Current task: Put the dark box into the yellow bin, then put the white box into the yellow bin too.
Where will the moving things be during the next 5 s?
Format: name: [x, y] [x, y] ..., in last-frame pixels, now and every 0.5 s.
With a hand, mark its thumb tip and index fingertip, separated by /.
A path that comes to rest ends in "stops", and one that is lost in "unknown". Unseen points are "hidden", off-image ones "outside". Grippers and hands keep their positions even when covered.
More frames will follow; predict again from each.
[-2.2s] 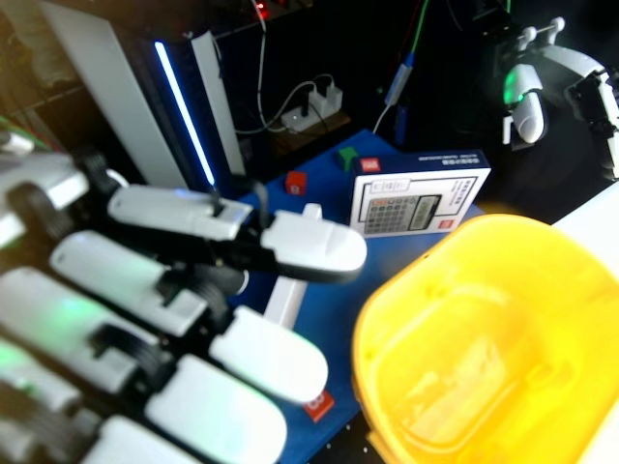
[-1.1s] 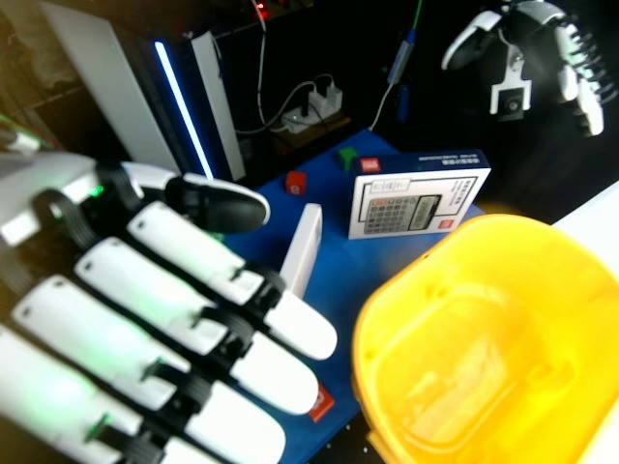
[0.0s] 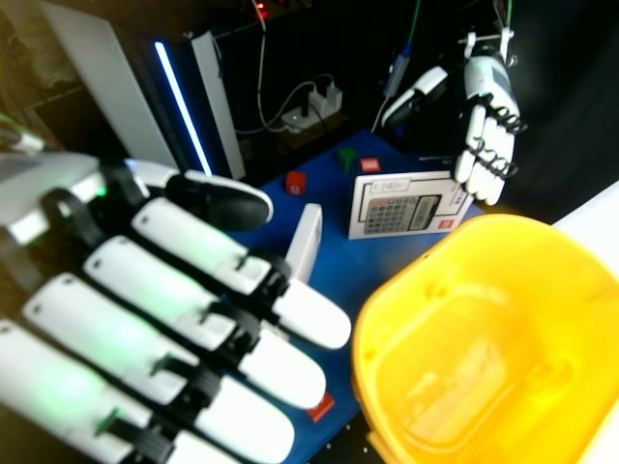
dark blue and white calculator box: [417, 194] [411, 195] [404, 196] [403, 167] [402, 138] [453, 109] [493, 115] [535, 110] [541, 135] [540, 137] [529, 237]
yellow bin: [492, 353] [492, 353] [492, 353] [492, 353] [492, 353] [492, 353] [503, 368] stops
left robot hand: [264, 210]/[342, 335] [265, 207]/[345, 333] [266, 205]/[347, 331] [268, 204]/[350, 330] [270, 204]/[353, 330] [284, 200]/[378, 323] [298, 194]/[397, 311] [304, 194]/[402, 308] [312, 187]/[413, 297] [329, 155]/[445, 240] [332, 144]/[452, 220]
right robot hand: [386, 124]/[460, 180] [396, 139]/[437, 184] [405, 154]/[414, 188] [413, 125]/[419, 154] [421, 97]/[424, 120] [484, 71]/[497, 98] [527, 83]/[547, 110] [572, 83]/[595, 113] [577, 78]/[598, 99] [582, 58]/[605, 68] [552, 99]/[612, 108]

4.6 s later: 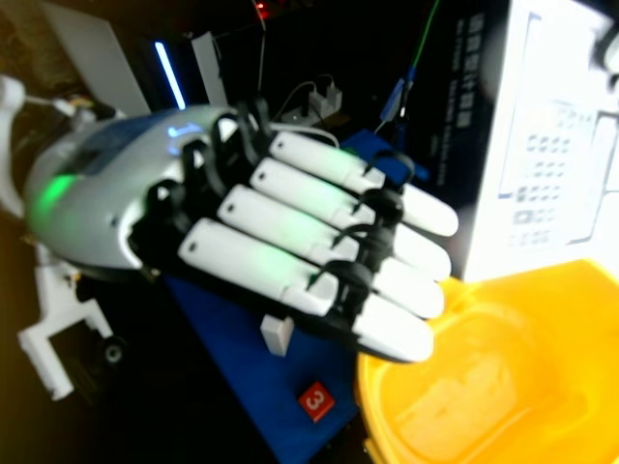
dark blue and white calculator box: [540, 136] [527, 262] [514, 389] [497, 389] stops
white box: [292, 278] [292, 278] [292, 278] [292, 278] [292, 278] [292, 278] [292, 278] [292, 278] [293, 280] [296, 282] [312, 271]
left robot hand: [333, 148]/[452, 226] [331, 143]/[452, 218] [330, 138]/[453, 211] [300, 143]/[410, 195] [269, 169]/[356, 214] [275, 193]/[352, 227] [275, 229]/[344, 256] [281, 246]/[348, 272] [285, 259]/[343, 283] [285, 267]/[325, 285] [301, 254]/[338, 269]
right robot hand: [583, 53]/[607, 61] [544, 110]/[613, 120] [505, 167]/[617, 179] [506, 160]/[617, 185] [501, 166]/[616, 200] [494, 165]/[607, 201] [490, 148]/[615, 160] [479, 135]/[611, 144] [473, 123]/[606, 131] [463, 122]/[592, 133] [441, 141]/[560, 168]

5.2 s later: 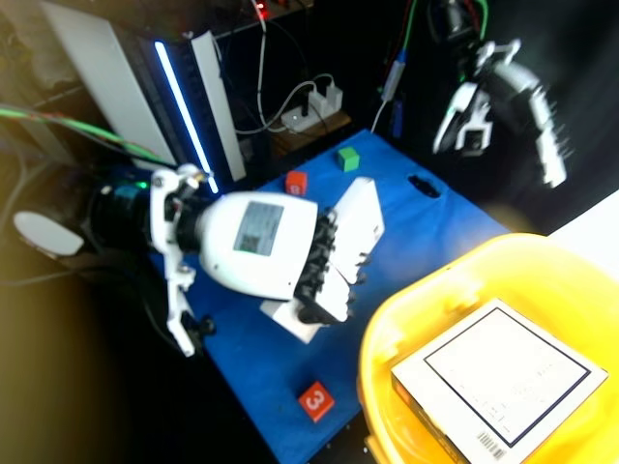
white box: [326, 260] [354, 220] [369, 215] [387, 222] [400, 250] [411, 271] [409, 283] [416, 303] [429, 328] [443, 353] [448, 363]
left robot hand: [313, 242]/[354, 256] [343, 198]/[386, 213] [358, 188]/[402, 206] [375, 189]/[426, 205] [388, 208]/[445, 223] [398, 223]/[458, 238] [394, 238]/[471, 254] [393, 234]/[477, 240] [394, 218]/[479, 205] [394, 203]/[482, 171] [353, 193]/[443, 156]
right robot hand: [437, 151]/[548, 182] [425, 161]/[522, 198] [422, 168]/[520, 206] [421, 168]/[518, 205] [415, 167]/[510, 204] [409, 164]/[506, 201] [399, 160]/[497, 200] [397, 155]/[497, 194] [400, 149]/[503, 185] [403, 143]/[509, 177] [410, 132]/[521, 160]

